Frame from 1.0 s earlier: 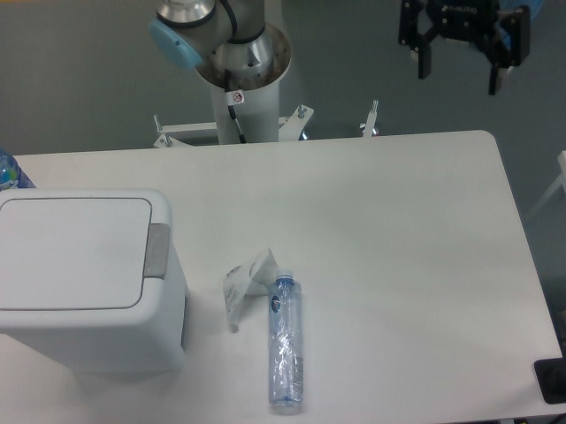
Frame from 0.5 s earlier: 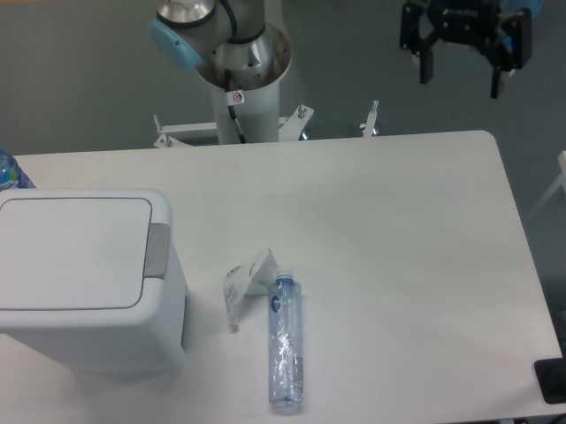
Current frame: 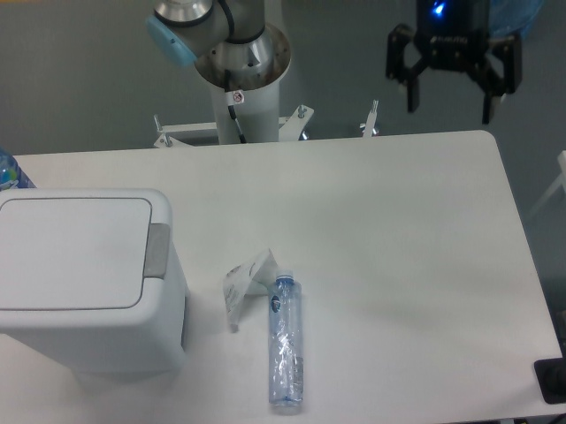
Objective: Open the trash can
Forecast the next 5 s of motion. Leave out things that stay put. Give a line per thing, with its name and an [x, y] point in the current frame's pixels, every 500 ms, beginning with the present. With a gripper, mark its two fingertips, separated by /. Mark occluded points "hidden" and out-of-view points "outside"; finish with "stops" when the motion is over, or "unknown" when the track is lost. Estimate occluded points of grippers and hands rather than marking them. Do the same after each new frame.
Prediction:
gripper: [480, 119]/[412, 110] [446, 158]/[372, 160] [385, 213]/[313, 220] [323, 236]/[253, 243] [282, 246]/[213, 250] [264, 249]/[195, 251] [249, 250]/[180, 251] [242, 251]/[173, 251] stops

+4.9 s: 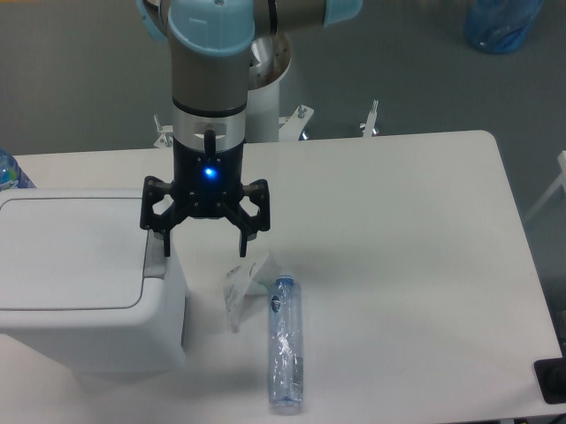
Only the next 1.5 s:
white trash can lid: [73, 254] [73, 254] [30, 227] [9, 227]

